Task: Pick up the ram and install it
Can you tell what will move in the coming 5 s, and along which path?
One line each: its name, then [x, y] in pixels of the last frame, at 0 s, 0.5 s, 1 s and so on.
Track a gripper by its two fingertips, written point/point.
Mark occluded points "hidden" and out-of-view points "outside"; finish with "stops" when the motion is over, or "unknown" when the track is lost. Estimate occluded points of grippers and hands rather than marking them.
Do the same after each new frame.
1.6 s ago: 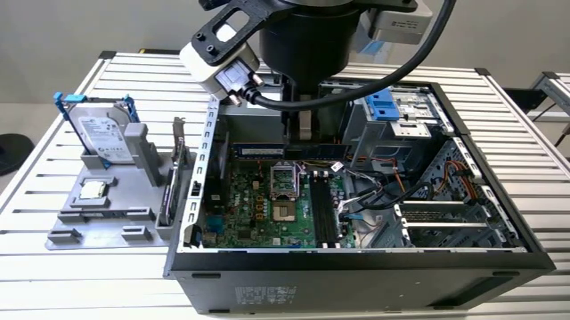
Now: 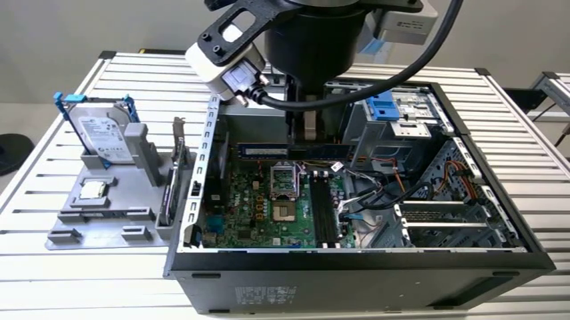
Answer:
RAM stick: [295, 151] [299, 151] [304, 151] [308, 151] [313, 151] [319, 151] [326, 151] [332, 152] [337, 152] [340, 152] [343, 152]
gripper: [296, 155]/[296, 155] [299, 155]/[299, 155] [302, 155]/[302, 155] [307, 155]/[307, 155] [313, 155]/[313, 155] [319, 155]/[319, 155] [325, 155]/[325, 155] [331, 155]/[331, 155] [336, 155]/[336, 155] [341, 155]/[341, 155] [342, 155]/[342, 155]

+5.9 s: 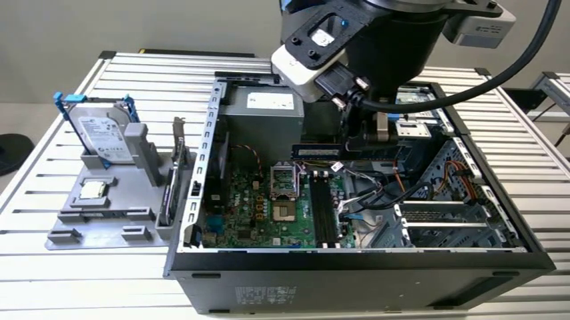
RAM stick: [349, 152] [352, 152] [355, 152] [358, 152] [358, 151] [357, 149] [356, 145] [355, 141] [354, 137] [353, 133] [352, 130]
gripper: [346, 155]/[346, 155] [351, 155]/[351, 155] [356, 155]/[356, 155] [357, 155]/[357, 155] [357, 155]/[357, 155] [357, 153]/[357, 153] [355, 148]/[355, 148] [354, 144]/[354, 144] [353, 140]/[353, 140] [352, 136]/[352, 136] [351, 133]/[351, 133]

